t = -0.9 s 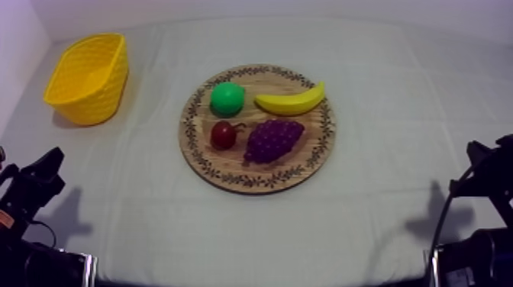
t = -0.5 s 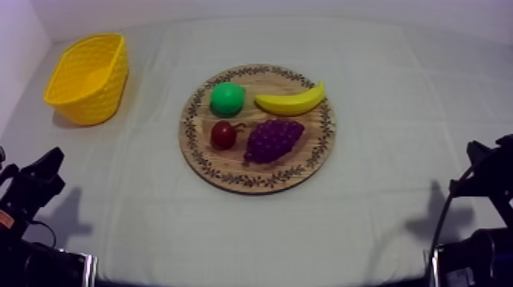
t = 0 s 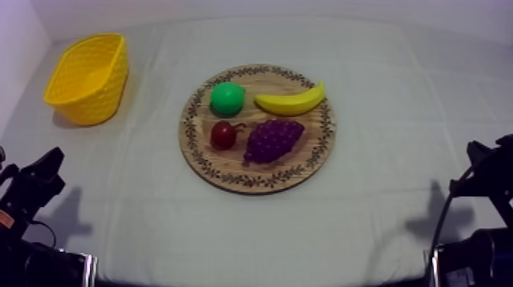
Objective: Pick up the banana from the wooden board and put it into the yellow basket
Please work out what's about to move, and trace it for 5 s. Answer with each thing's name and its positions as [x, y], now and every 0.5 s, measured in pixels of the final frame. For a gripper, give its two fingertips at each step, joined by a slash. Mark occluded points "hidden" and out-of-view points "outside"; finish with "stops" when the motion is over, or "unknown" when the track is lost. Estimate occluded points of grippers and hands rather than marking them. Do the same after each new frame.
robot's left gripper: [62, 152]/[62, 152] [62, 152]/[62, 152] [62, 153]/[63, 153] [61, 136]/[61, 136] [68, 42]/[68, 42] outside [260, 24]/[260, 24] [264, 49]/[281, 75] [266, 57]/[289, 100] [277, 71]/[294, 109] [284, 84]/[298, 117]

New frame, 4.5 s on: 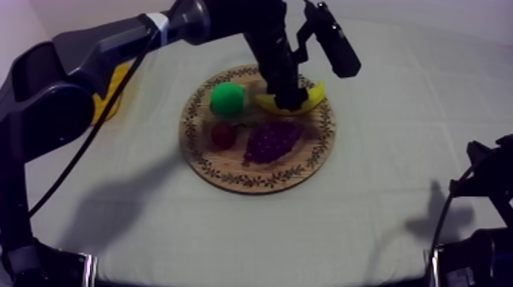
yellow banana: [291, 103] [291, 101] [291, 100] [279, 79] [212, 31] [107, 12] [88, 55] [85, 81] [85, 86] stops
robot's left gripper: [277, 71]/[294, 109] [284, 84]/[298, 117] [289, 93]/[299, 115] [286, 83]/[294, 98] [214, 8]/[228, 19] [105, 5]/[120, 10] [76, 36]/[93, 40] [56, 40]/[80, 43] [36, 52]/[44, 51] [31, 93]/[32, 93] [52, 153]/[52, 153]

